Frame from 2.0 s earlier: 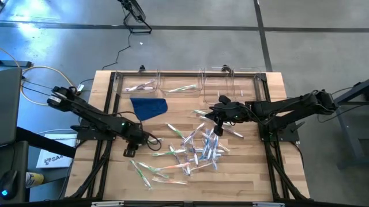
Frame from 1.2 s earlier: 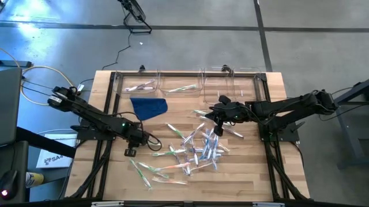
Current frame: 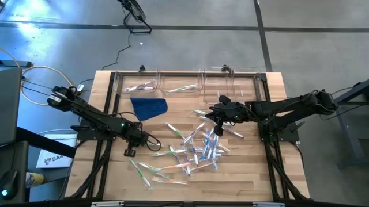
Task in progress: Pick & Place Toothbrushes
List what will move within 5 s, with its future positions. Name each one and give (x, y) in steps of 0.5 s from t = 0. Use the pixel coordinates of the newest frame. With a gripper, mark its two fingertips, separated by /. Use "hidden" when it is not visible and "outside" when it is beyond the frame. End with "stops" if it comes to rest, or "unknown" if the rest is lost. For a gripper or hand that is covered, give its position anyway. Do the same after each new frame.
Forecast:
green wrapped toothbrush: (148, 142) (148, 142) (151, 141) (160, 126) (170, 94) (178, 78) (182, 76) (181, 78) (180, 81) (180, 83) (180, 85)
robot's left gripper: (139, 143)/(139, 143) (143, 142)/(143, 142) (144, 139)/(144, 139) (152, 124)/(152, 124) (164, 93)/(164, 93) (173, 80)/(173, 81) (178, 78)/(178, 78) (171, 81)/(171, 81) (174, 85)/(174, 85) stops

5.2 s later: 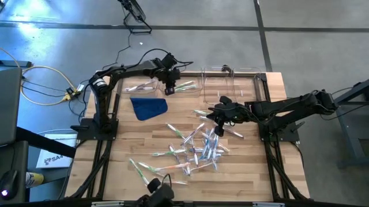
robot's left gripper: (175, 82)/(176, 86) (183, 76)/(182, 80) (171, 91)/(171, 96) (159, 107)/(159, 112) (151, 108)/(151, 113) stops
robot's right gripper: (207, 117)/(207, 117) (207, 113)/(207, 113) (207, 113)/(207, 113) (207, 113)/(207, 113) (208, 114)/(208, 114) (208, 114)/(208, 114) (208, 114)/(209, 114) (219, 122)/(219, 122) (222, 132)/(222, 132) (229, 136)/(229, 136) (230, 139)/(230, 139)

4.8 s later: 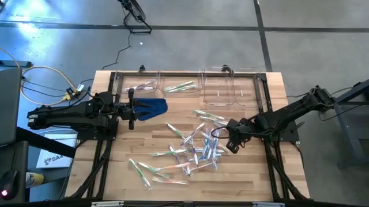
purple wrapped toothbrush: (230, 131) (230, 131) (230, 131) (230, 131) (230, 131) (230, 131) (230, 131) (229, 132) (229, 132) (230, 131) (224, 124)
robot's right gripper: (230, 140)/(230, 140) (233, 135)/(233, 135) (233, 135)/(233, 134) (232, 133)/(236, 128) (234, 136)/(237, 130) (233, 138)/(236, 132) (233, 139)/(235, 133) (234, 141)/(235, 136) (234, 139)/(234, 137) (238, 137)/(238, 136) (229, 130)/(230, 128)

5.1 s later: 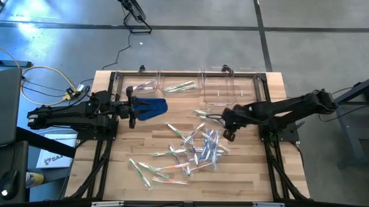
purple wrapped toothbrush: (223, 122) (207, 115) (199, 109) (196, 108) (195, 108) (195, 108) (195, 107) (195, 107) (195, 106) (193, 103) (192, 100)
robot's left gripper: (151, 104)/(151, 110) (154, 99)/(155, 105) (167, 97)/(168, 107) (187, 94)/(188, 104) (196, 96)/(196, 106) (196, 99)/(196, 103) (196, 101)/(196, 101) (196, 101)/(196, 102) (196, 102)/(196, 102) (196, 102)/(196, 102) (194, 97)/(194, 97)
robot's right gripper: (224, 127)/(224, 125) (204, 114)/(205, 113) (195, 111)/(196, 109) (194, 109)/(195, 108) (194, 109)/(195, 107) (194, 109)/(195, 107) (195, 107)/(195, 106) (195, 109)/(195, 107) (195, 109)/(195, 107) (194, 110)/(195, 107) (196, 110)/(198, 103)

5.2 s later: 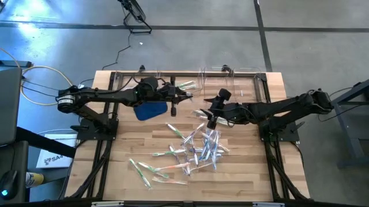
purple wrapped toothbrush: (191, 99) (163, 81) (145, 71) (138, 73) (137, 81) (138, 85) (139, 86) stops
robot's left gripper: (192, 94)/(192, 95) (163, 76)/(163, 77) (146, 70)/(146, 70) (138, 74)/(138, 74) (138, 78)/(139, 78) (140, 79)/(140, 80) (140, 79)/(140, 80) (139, 78)/(142, 81) (140, 77)/(142, 80) (147, 73)/(149, 77) (156, 74)/(157, 78)
robot's right gripper: (201, 109)/(204, 101) (211, 113)/(213, 107) (210, 112)/(212, 108) stops

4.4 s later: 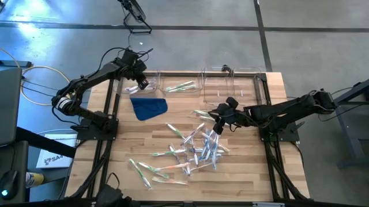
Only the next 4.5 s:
robot's left gripper: (144, 75)/(147, 78) (154, 71)/(155, 76) (163, 86)/(164, 91) (170, 105)/(169, 110) (169, 117)/(168, 122) (164, 118)/(163, 123) (164, 121)/(163, 126) (160, 125)/(158, 130) (160, 119)/(158, 124) (166, 117)/(163, 121)
robot's right gripper: (210, 115)/(212, 111) (210, 115)/(212, 111) (210, 115)/(212, 111) (210, 115)/(212, 111) (210, 115)/(212, 111) (210, 115)/(212, 111) (210, 115)/(212, 111) (206, 120)/(208, 116) (206, 125)/(206, 121) (205, 125)/(205, 121)

